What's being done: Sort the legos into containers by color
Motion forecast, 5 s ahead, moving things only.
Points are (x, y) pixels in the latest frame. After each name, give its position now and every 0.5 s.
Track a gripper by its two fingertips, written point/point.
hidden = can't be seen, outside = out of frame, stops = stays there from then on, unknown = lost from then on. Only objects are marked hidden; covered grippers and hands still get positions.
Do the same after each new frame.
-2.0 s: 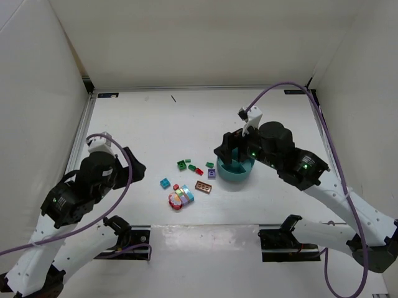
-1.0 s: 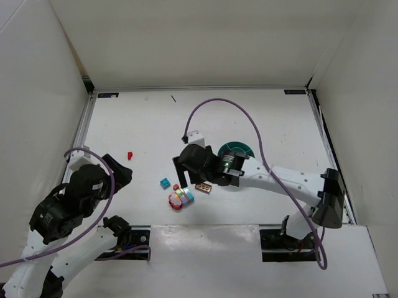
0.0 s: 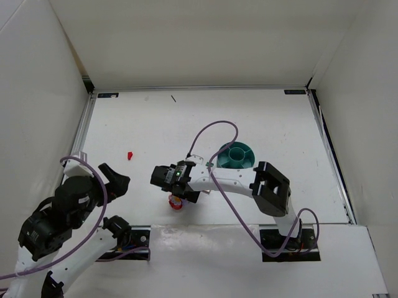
red flower-shaped lego: (175, 201) (175, 201) (177, 202) (180, 193) (186, 175) (193, 163) (193, 162) (190, 164) (189, 165) (185, 163) (183, 162)
robot's left gripper: (108, 185)/(128, 177) (106, 189)/(125, 181) (106, 190)/(125, 183) (111, 192)/(130, 188) (149, 184)/(166, 184) (171, 162)/(186, 165) (178, 157)/(192, 165) (183, 158)/(191, 163) (185, 157)/(191, 162) (185, 158)/(191, 162) (183, 160)/(195, 170)
robot's right gripper: (172, 189)/(191, 196) (174, 190)/(191, 199) (175, 191)/(191, 200) (179, 189)/(193, 195) (186, 156)/(200, 164) (191, 149)/(206, 158) (188, 150)/(204, 158) (182, 152)/(198, 159) (184, 152)/(199, 159) (184, 153)/(199, 160) (180, 149)/(193, 156)

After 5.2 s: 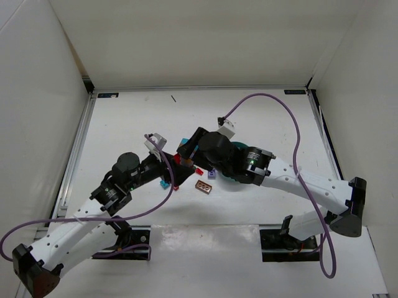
red flower-shaped lego: (182, 161) (182, 165) (182, 167) (182, 171) (195, 162) (231, 153) (235, 153) (234, 153) (235, 155) hidden hidden
long turquoise lego brick: (188, 145) (186, 148) (185, 149) (203, 141) (231, 140) (291, 149) (299, 157) (297, 159) (294, 159) (277, 155) (243, 149)
orange-brown lego plate: (185, 149) (183, 151) (183, 153) hidden (220, 142) hidden hidden hidden hidden hidden hidden
robot's left gripper: (182, 159)/(194, 169) (181, 157)/(190, 164) (182, 159)/(188, 164) (180, 166)/(186, 170) (192, 153)/(199, 156) (230, 145)/(237, 149) (235, 143)/(242, 148) (234, 146)/(241, 150) (232, 145)/(245, 154) (229, 145)/(244, 158) (230, 156)/(245, 170)
robot's right gripper: (179, 149)/(193, 157) (177, 153)/(191, 160) (177, 154)/(192, 160) (192, 145)/(206, 153) (223, 142)/(236, 151) (283, 150)/(293, 164) (291, 159)/(301, 173) (288, 161)/(299, 174) (285, 160)/(296, 174) (271, 156)/(281, 168) (230, 147)/(241, 158)

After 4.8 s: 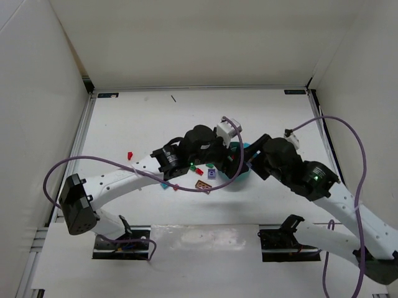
long turquoise lego brick: (249, 150) (232, 147) (223, 147) (221, 146) (216, 147) (220, 145) (226, 143) (245, 139) (251, 145) (251, 154) (249, 163)
purple lego brick: (250, 163) hidden hidden hidden hidden hidden hidden hidden hidden hidden (183, 189)
green lego brick: hidden hidden hidden hidden (205, 152) (205, 155) (206, 159) (205, 160) (206, 150) (197, 159) hidden
orange-brown lego plate: hidden (222, 150) (220, 150) (217, 149) (212, 150) (216, 148) (222, 146) (241, 142) hidden hidden hidden
robot's left gripper: (234, 154)/(248, 168) (212, 152)/(230, 163) (210, 147)/(227, 159) (216, 150)/(224, 157) (211, 151)/(218, 158) (206, 155)/(213, 161) (208, 158)/(214, 164) (206, 162)/(213, 169) (209, 150)/(216, 155) (193, 164)/(201, 166) (180, 187)/(188, 188)
robot's right gripper: (239, 152)/(250, 163) (219, 148)/(229, 159) (212, 148)/(221, 160) (211, 149)/(219, 161) (205, 149)/(214, 161) (200, 152)/(210, 163) (204, 153)/(213, 164) (239, 139)/(246, 152) (249, 145)/(259, 157) (243, 158)/(256, 167) (242, 167)/(256, 175)

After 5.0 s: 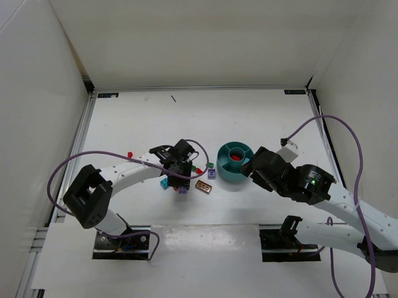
long turquoise lego brick: (249, 164) hidden hidden hidden hidden hidden (274, 155) (279, 152) (278, 152) (258, 148) (238, 158)
purple lego brick: (183, 189) (182, 190) (184, 192) (186, 194) (185, 194) hidden (225, 145) (223, 151) (223, 156) stops
robot's left gripper: (180, 187)/(188, 188) (179, 188)/(187, 189) (178, 187)/(191, 188) (181, 191)/(192, 192) (182, 191)/(190, 192) (209, 143)/(217, 145) (222, 140)/(230, 141) (221, 145)/(228, 147) (219, 145)/(232, 149) (218, 141)/(233, 145) (221, 137)/(235, 142)
robot's right gripper: (243, 167)/(256, 176) (245, 169)/(259, 179) (247, 171)/(261, 180) (247, 170)/(261, 180) (250, 170)/(263, 180) (260, 164)/(274, 173) (267, 158)/(280, 167) (272, 155)/(285, 165) (271, 155)/(284, 164) (252, 152)/(264, 155) (236, 168)/(246, 159)

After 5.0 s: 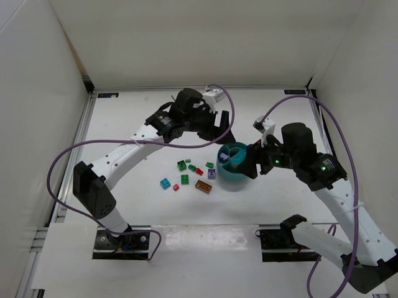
long turquoise lego brick: (238, 158) (235, 159) (232, 156) hidden hidden (241, 138) (242, 130) (245, 124) (246, 123) (244, 121) (244, 120)
orange-brown lego plate: (239, 163) (236, 163) (234, 161) hidden hidden hidden (246, 133) (249, 128) (249, 127) (248, 125) (248, 123)
robot's left gripper: (220, 136)/(235, 141) (228, 140)/(241, 145) (229, 142)/(241, 148) (233, 146)/(243, 151) (237, 148)/(241, 150) (238, 140)/(242, 142) (246, 131)/(248, 131) (248, 127)/(248, 127) (248, 127)/(247, 127) (247, 126)/(246, 125) (247, 123)/(246, 123)
robot's right gripper: (236, 168)/(247, 160) (234, 169)/(244, 158) (233, 163)/(244, 152) (232, 159)/(243, 148) (233, 158)/(245, 147) (239, 153)/(256, 142) (250, 135)/(258, 134) (247, 128)/(253, 125) (246, 126)/(252, 123) (247, 126)/(251, 122) (247, 122)/(252, 118)

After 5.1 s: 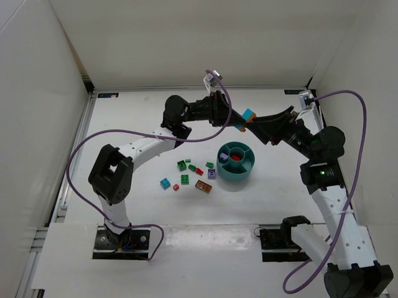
long turquoise lego brick: (244, 119) (243, 120) (242, 119) (235, 115) (226, 112) (205, 118) (188, 126) (184, 128) (183, 131) (183, 132) (191, 133)
orange-brown lego plate: (248, 123) (248, 124) (245, 124) (251, 131) (256, 138) (248, 140) (243, 132) (232, 133) hidden hidden hidden
robot's left gripper: (248, 123)/(246, 123) (248, 123)/(246, 122) (247, 122)/(244, 122) (242, 122)/(240, 122) (231, 115)/(232, 114) (195, 119)/(203, 120) (182, 129)/(189, 128) (178, 132)/(186, 132) (177, 135)/(185, 135) (177, 136)/(185, 136) (185, 137)/(192, 138)
robot's right gripper: (247, 122)/(251, 118) (249, 118)/(252, 114) (248, 116)/(250, 114) (249, 121)/(252, 120) (257, 130)/(261, 129) (247, 135)/(254, 134) (238, 125)/(245, 124) (231, 126)/(237, 125) (232, 135)/(238, 135) (229, 137)/(241, 137) (240, 131)/(255, 132)

